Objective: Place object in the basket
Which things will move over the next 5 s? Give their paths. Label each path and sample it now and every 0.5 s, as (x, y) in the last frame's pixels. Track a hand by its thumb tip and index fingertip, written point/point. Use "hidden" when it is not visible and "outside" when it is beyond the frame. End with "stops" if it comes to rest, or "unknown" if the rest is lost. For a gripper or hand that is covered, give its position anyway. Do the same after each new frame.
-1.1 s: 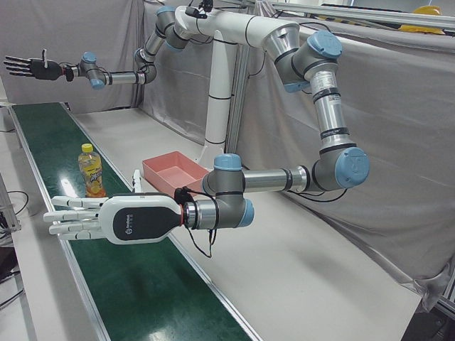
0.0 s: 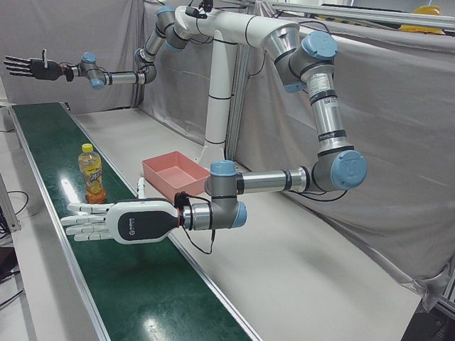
orange drink bottle with yellow cap: (92, 175) (92, 175) (92, 175) (92, 175) (92, 175) (92, 175) (107, 164) (125, 151) (142, 139) (154, 141) (165, 144)
right robot hand: (141, 178)/(68, 207) (137, 176)/(68, 202) (128, 168)/(62, 190) (120, 160)/(56, 178) (114, 154)/(54, 170) (110, 151)/(55, 164) (120, 142)/(76, 153) (131, 133)/(99, 141) (143, 123)/(123, 129) (155, 126)/(137, 132) (166, 130)/(150, 136)

